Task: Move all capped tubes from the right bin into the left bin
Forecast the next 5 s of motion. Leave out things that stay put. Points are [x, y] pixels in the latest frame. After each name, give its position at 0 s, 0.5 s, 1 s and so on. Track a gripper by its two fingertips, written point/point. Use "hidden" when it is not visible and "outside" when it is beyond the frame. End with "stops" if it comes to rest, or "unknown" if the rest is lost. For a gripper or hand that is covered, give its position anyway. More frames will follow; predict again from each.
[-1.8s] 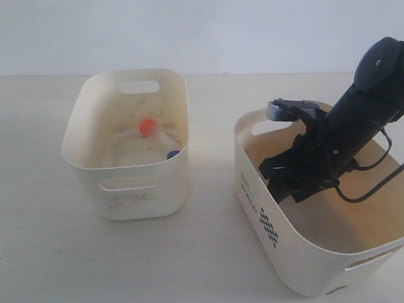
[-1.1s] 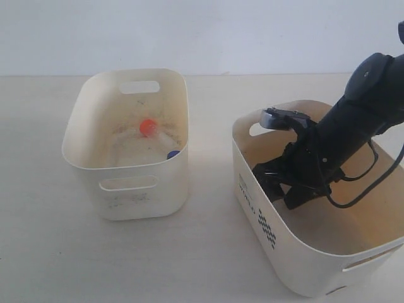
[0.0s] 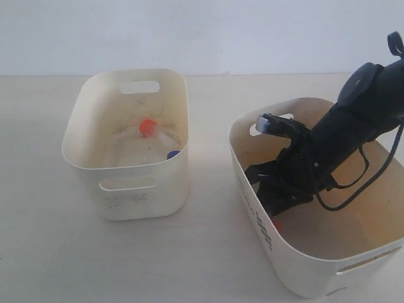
clear tube with orange cap: [271, 217] hidden hidden hidden hidden hidden hidden [278, 211] [282, 211] [290, 213] [291, 197]
robot's right gripper: [260, 214]/[274, 213] [264, 185]/[279, 183] [275, 132]/[280, 132] [275, 160]/[291, 157] [276, 174]/[279, 174] [276, 181]/[292, 179] [258, 198]/[286, 194] [255, 207]/[289, 203] [261, 207]/[284, 205] [265, 206]/[280, 204] [266, 179]/[282, 177]

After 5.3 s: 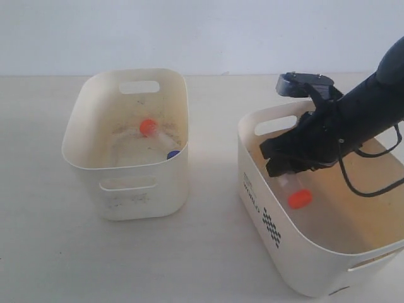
clear tube with orange cap: [294, 187] [274, 131] [175, 90] [144, 121] [114, 151] stops
robot's right gripper: [269, 168]/[286, 166] [280, 90]/[299, 91] [130, 53]/[153, 59] [110, 81]/[155, 90] [120, 56]/[121, 56] [207, 76]/[208, 76] [232, 124]/[233, 124] [232, 125]/[233, 125] [232, 125]/[233, 125] [265, 62]/[265, 62] outside

